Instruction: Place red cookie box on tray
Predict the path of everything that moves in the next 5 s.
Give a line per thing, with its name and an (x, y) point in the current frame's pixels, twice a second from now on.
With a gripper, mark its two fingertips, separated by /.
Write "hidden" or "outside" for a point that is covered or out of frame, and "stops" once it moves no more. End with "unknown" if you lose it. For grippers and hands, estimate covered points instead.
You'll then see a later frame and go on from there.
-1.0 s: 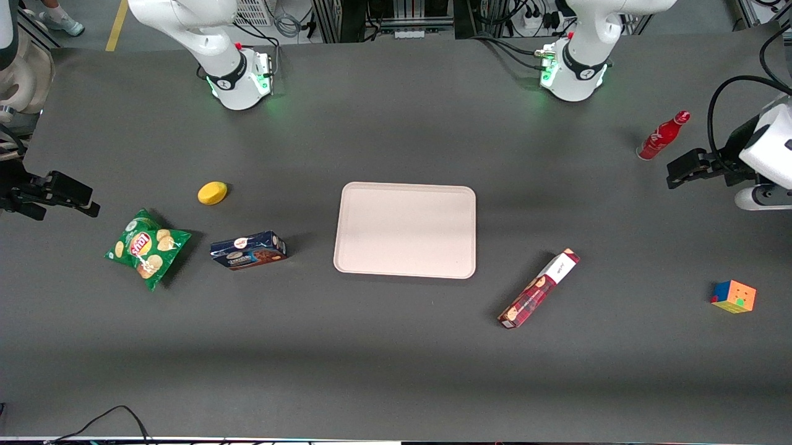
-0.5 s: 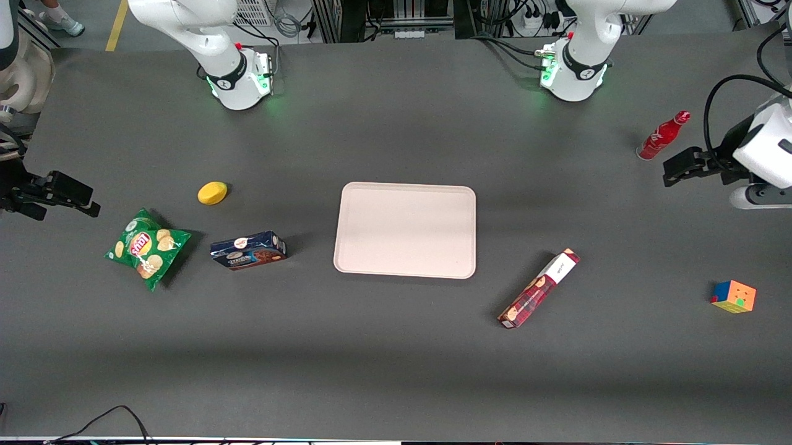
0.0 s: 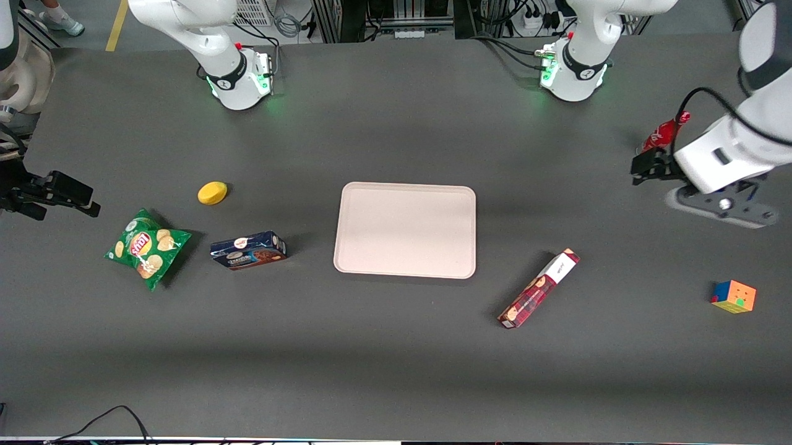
red cookie box: (540, 288) (540, 288) (540, 288) (540, 288) (539, 288) (538, 288) (540, 289) (532, 272) (495, 245) (463, 231) (461, 231)
gripper: (635, 182)/(686, 194) (593, 210)/(633, 230) (560, 239)/(595, 259) (538, 260)/(570, 280) (531, 272)/(561, 291) (533, 278)/(545, 285) (537, 282)/(544, 286) (541, 268)/(548, 271) (485, 236)/(494, 237) (458, 228)/(465, 228) (449, 223)/(456, 223)

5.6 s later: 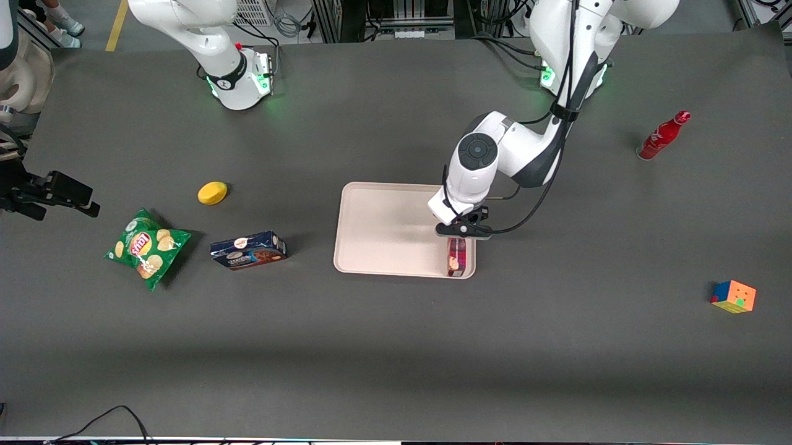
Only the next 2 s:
gripper: (454, 224)/(461, 225) (450, 225)/(470, 226) (450, 225)/(485, 225) (506, 236)/(550, 237) (642, 219)/(689, 217)

